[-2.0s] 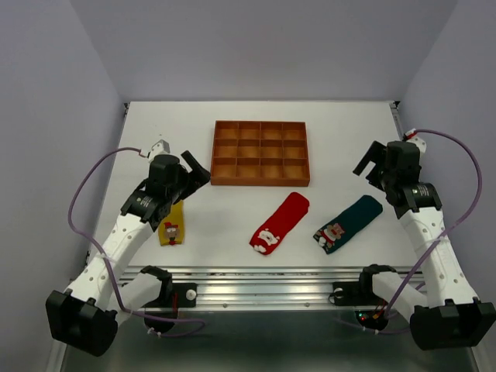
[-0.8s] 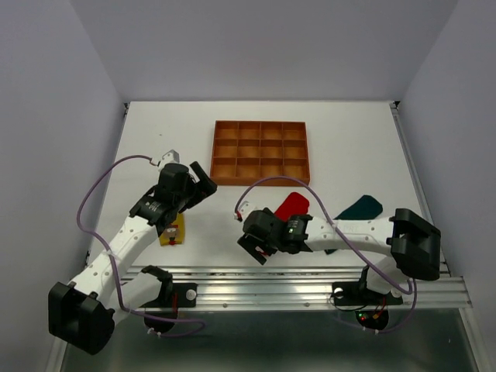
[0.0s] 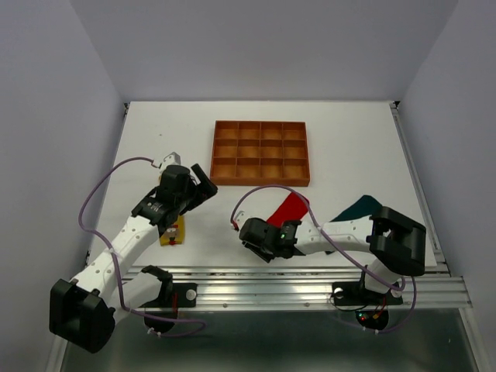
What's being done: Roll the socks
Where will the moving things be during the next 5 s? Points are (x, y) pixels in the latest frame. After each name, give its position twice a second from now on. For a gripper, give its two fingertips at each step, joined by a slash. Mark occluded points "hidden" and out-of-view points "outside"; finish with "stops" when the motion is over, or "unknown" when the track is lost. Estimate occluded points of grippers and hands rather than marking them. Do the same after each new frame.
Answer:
robot's left gripper: (195, 200)/(215, 187) (202, 210)/(222, 198) (220, 231)/(240, 222) (228, 235)/(248, 228) (237, 237)/(254, 232) (256, 233)/(256, 233) (252, 238)/(252, 238) (244, 239)/(256, 236) (238, 232)/(254, 228) (232, 241)/(245, 237) (240, 241)/(252, 237)
robot's right gripper: (262, 251)/(266, 245) (258, 253)/(259, 252) (257, 253)/(257, 253) (258, 246)/(258, 245) stops

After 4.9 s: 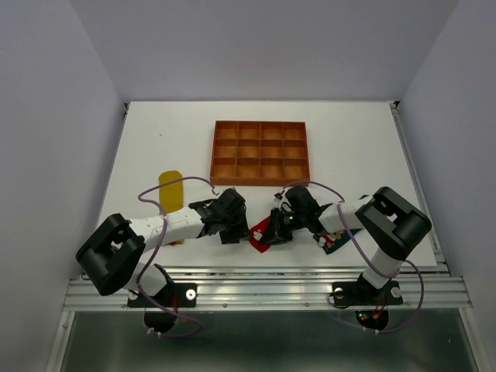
robot's left gripper: (239, 240)/(251, 237) (246, 238)/(256, 235) (260, 233)/(260, 233) (260, 233)/(260, 233) (258, 234)/(258, 234) stops
robot's right gripper: (260, 243)/(261, 243) (261, 242)/(261, 243) (263, 238)/(268, 239) (266, 230)/(279, 225) (255, 265)/(267, 246) (250, 264)/(263, 242) (249, 262)/(262, 240) (246, 265)/(257, 244) (250, 260)/(261, 242) (253, 255)/(265, 240) (258, 248)/(265, 239)

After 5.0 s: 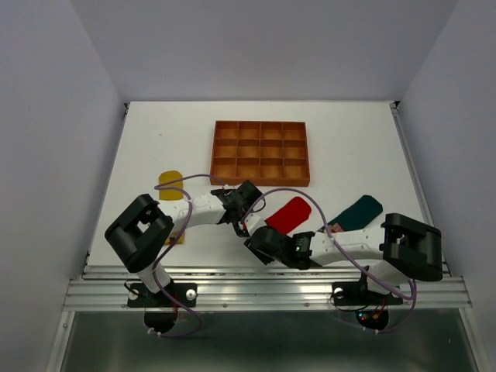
red Christmas sock: (284, 221) (278, 219) (272, 221) (269, 222) (270, 221) (274, 220) (278, 219) (281, 220) (277, 219) (263, 224) (259, 224)
robot's left gripper: (257, 236)/(257, 236) (253, 235)/(253, 235) (240, 236)/(249, 232) (231, 236)/(241, 231) (236, 232)/(246, 227) (240, 235)/(250, 231) (248, 229)/(257, 226) (258, 226)/(261, 225) (254, 229)/(254, 229) (240, 237)/(240, 237) (241, 239)/(242, 239)
robot's right gripper: (258, 248)/(265, 239) (262, 242)/(262, 242) (258, 245)/(258, 245) (255, 247)/(255, 247) (253, 242)/(253, 242) (261, 242)/(261, 242) (266, 237)/(266, 237) (266, 236)/(266, 236) (266, 238)/(266, 238) (258, 242)/(258, 242) (260, 241)/(260, 241)

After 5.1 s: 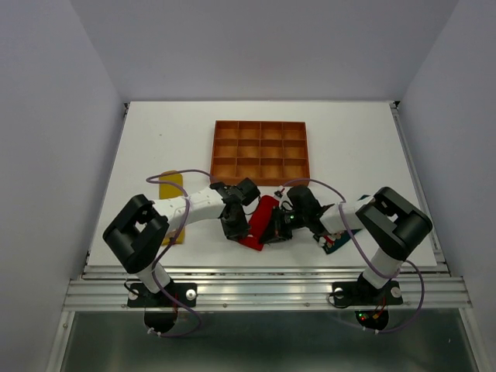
robot's left gripper: (238, 240)/(243, 238) (226, 239)/(237, 234) (231, 242)/(241, 238) (232, 243)/(241, 240) (232, 239)/(242, 236) (232, 238)/(242, 235) (234, 233)/(243, 229) (238, 232)/(244, 230) (243, 230)/(245, 229) (243, 231)/(244, 231) (241, 234)/(243, 233)
robot's right gripper: (260, 241)/(260, 241) (259, 239)/(259, 239) (258, 239)/(258, 239) (258, 239)/(258, 239) (257, 239)/(257, 239) (257, 239)/(257, 239) (257, 239)/(257, 239) (257, 239)/(257, 239) (258, 235)/(261, 236) (258, 229)/(269, 222) (248, 254)/(258, 235)

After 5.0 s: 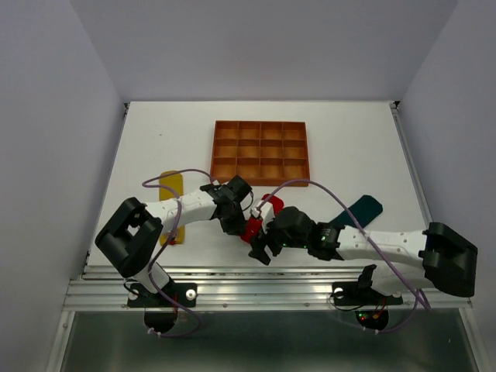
robot's left gripper: (241, 234)/(243, 233) (242, 234)/(243, 234) (242, 235)/(244, 234) (242, 234)/(243, 233) (234, 232)/(244, 228) (222, 230)/(232, 224) (221, 229)/(232, 224) (230, 227)/(241, 222) (234, 230)/(245, 226) (235, 231)/(245, 227) (233, 227)/(242, 223)
robot's right gripper: (248, 254)/(258, 235) (244, 258)/(252, 240) (246, 252)/(254, 238) (250, 240)/(254, 234) (250, 239)/(251, 238) (246, 244)/(246, 243) (249, 242)/(249, 241) (252, 239)/(252, 240) stops

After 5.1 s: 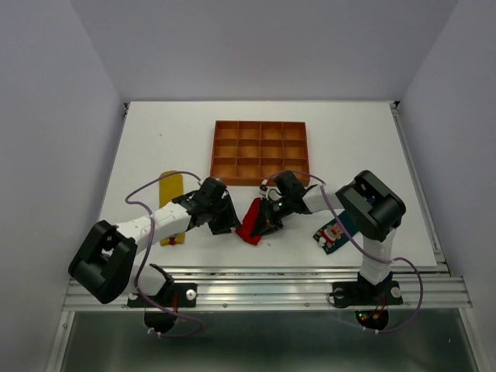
robot's left gripper: (231, 230)/(241, 226) (235, 231)/(244, 227) (243, 227)/(243, 227) (241, 227)/(241, 227) (240, 227)/(240, 227) (240, 228)/(240, 228) (240, 228)/(240, 228) (240, 228)/(240, 228) (230, 229)/(241, 225) (224, 224)/(235, 218) (224, 223)/(236, 218)
robot's right gripper: (252, 236)/(253, 236) (253, 235)/(253, 236) (253, 234)/(255, 235) (252, 223)/(262, 220) (242, 230)/(251, 219) (245, 242)/(253, 230) (248, 242)/(254, 231) (251, 236)/(254, 231) (248, 243)/(251, 238) (247, 244)/(249, 241) (249, 240)/(252, 238)

